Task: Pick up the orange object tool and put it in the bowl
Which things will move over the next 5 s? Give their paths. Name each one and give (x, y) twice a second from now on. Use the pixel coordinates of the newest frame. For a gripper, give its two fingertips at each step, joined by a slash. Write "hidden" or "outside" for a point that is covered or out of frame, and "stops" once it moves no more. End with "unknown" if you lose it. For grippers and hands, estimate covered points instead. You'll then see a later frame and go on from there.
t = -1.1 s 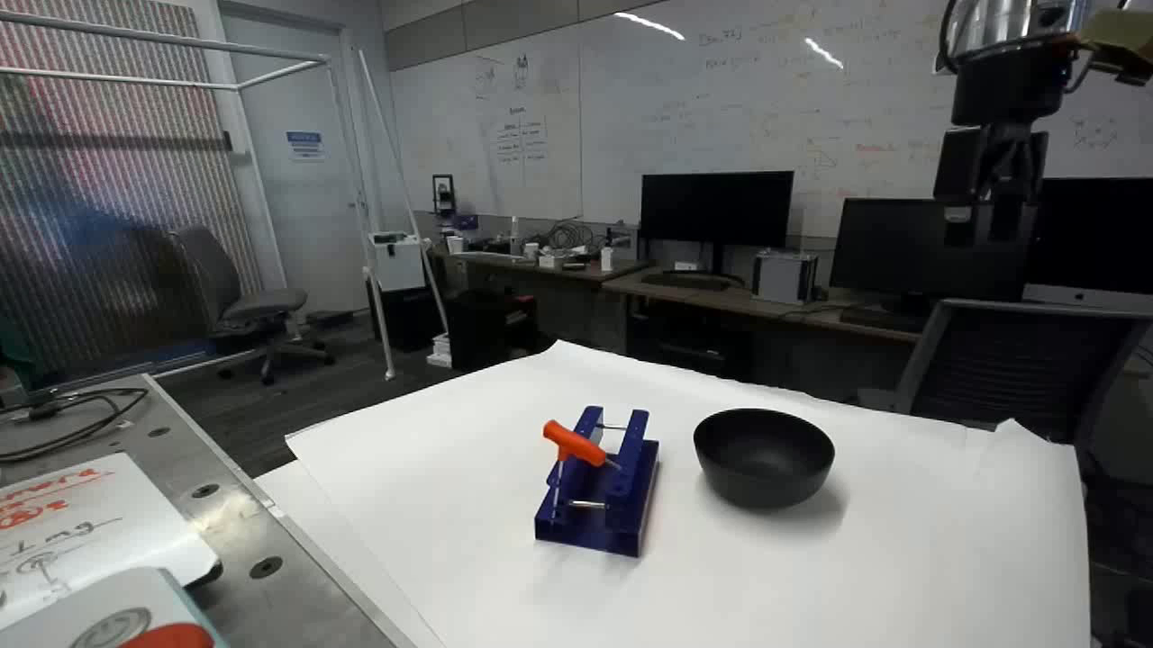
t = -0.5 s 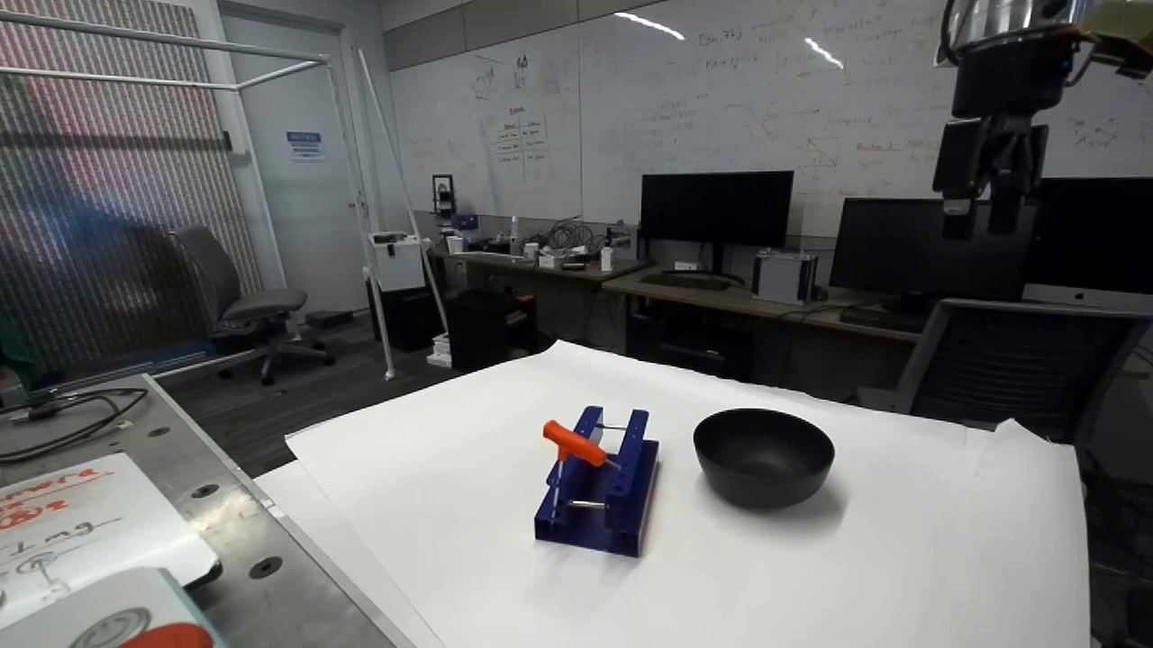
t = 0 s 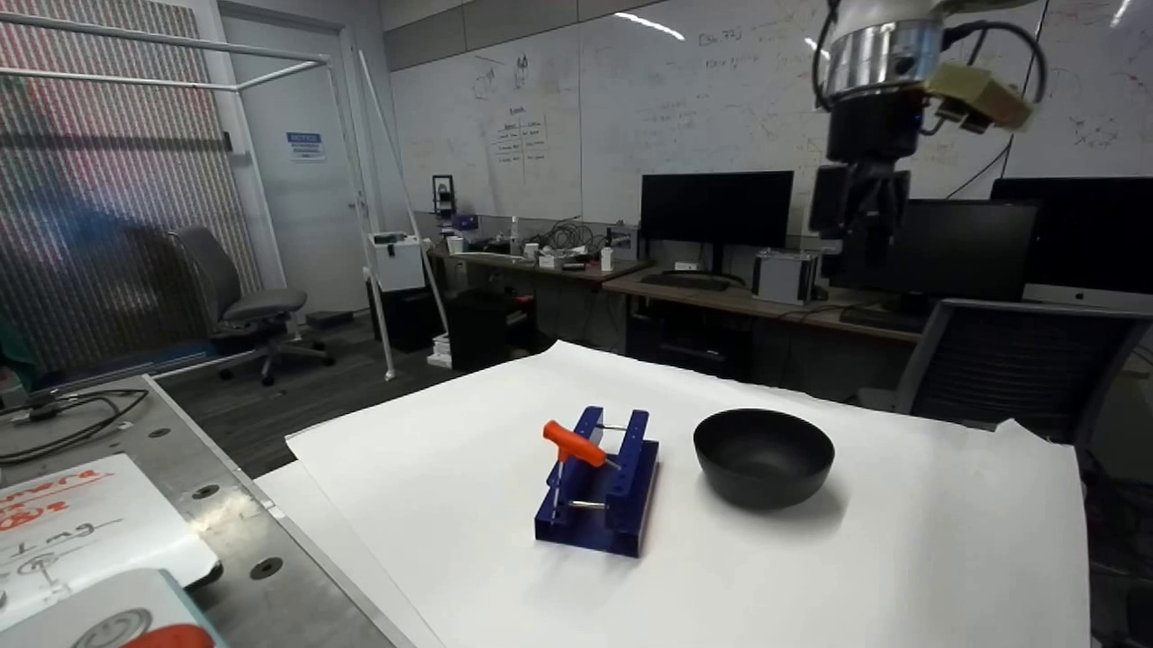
orange T-handle hex key: (571, 455) (571, 455) (571, 455) (571, 455) (571, 455) (571, 455) (578, 451) (594, 381) (691, 317) (760, 351) (762, 394)
gripper: (876, 272)/(838, 280) (708, 336)/(670, 354) (643, 400)/(602, 427) (608, 431)/(565, 466) (567, 428)/(520, 464) (581, 426)/(544, 460) (585, 447)/(574, 458) (598, 379)/(586, 388) (702, 286)/(690, 294) (779, 342)/(768, 352) (780, 393)/(770, 404)

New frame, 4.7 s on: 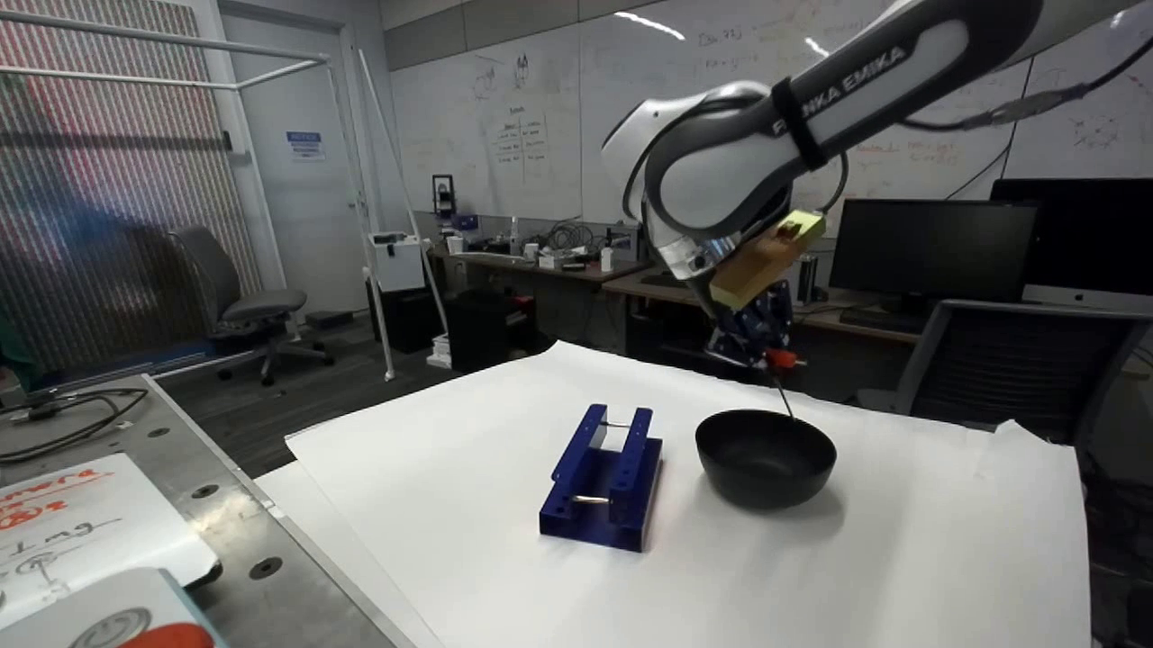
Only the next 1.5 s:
orange T-handle hex key: (773, 373) (756, 405) (740, 428) (724, 450)
gripper: (786, 365)/(776, 375) (778, 394)/(761, 413) (772, 378)/(729, 420) (754, 373)/(706, 405)

